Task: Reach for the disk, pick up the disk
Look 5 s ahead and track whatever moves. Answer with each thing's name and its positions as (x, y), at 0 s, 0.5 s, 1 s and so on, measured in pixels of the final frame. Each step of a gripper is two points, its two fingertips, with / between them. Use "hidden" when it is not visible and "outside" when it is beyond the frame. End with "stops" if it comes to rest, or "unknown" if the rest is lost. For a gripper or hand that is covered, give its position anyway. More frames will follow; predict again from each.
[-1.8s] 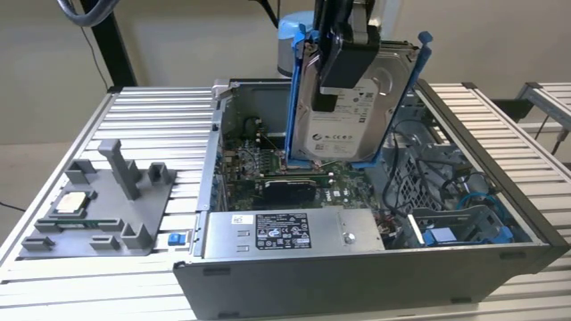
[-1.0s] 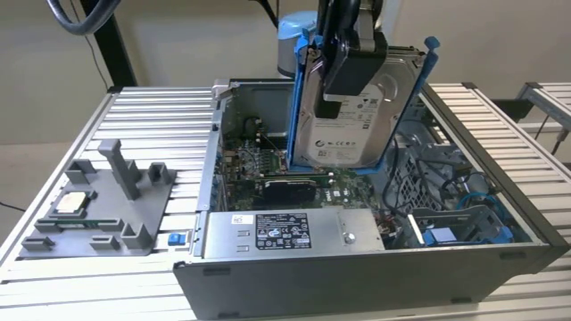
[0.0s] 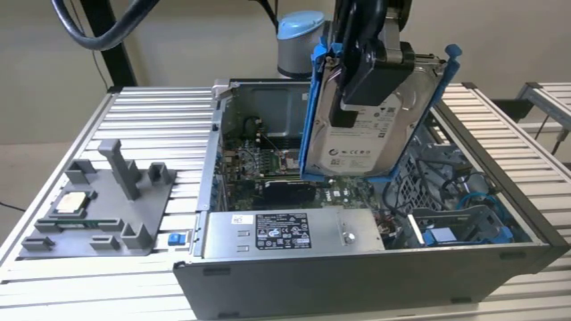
hard drive in blue caddy: (372, 117) (381, 121) (391, 126) (401, 132) (411, 135) (420, 137) (429, 137) (439, 137) (448, 137) (453, 138) (456, 140)
gripper: (337, 117)/(337, 117) (347, 122)/(347, 122) (356, 127)/(356, 127) (365, 131)/(365, 131) (374, 136)/(374, 136) (383, 139)/(383, 139) (392, 139)/(392, 139) (405, 139)/(405, 139) (412, 139)/(412, 139) (416, 141)/(416, 141) (416, 141)/(416, 141)

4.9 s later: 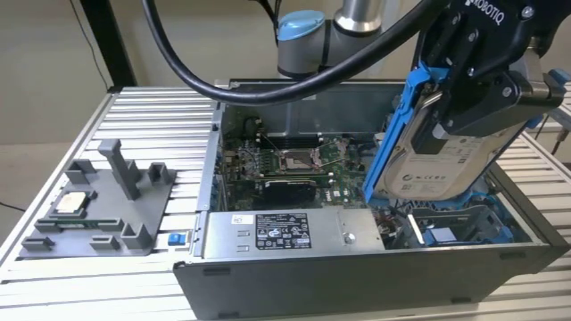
hard drive in blue caddy: (456, 140) (457, 140) (460, 140) (467, 140) (478, 141) (488, 141) (499, 141) (509, 141) (519, 141) (527, 141) (535, 141)
gripper: (416, 141)/(416, 141) (417, 141)/(417, 141) (419, 141)/(419, 141) (425, 141)/(425, 141) (435, 141)/(435, 141) (449, 142)/(449, 142) (459, 142)/(459, 142) (467, 142)/(467, 142) (474, 142)/(474, 142) (482, 142)/(482, 142) (490, 142)/(490, 142)

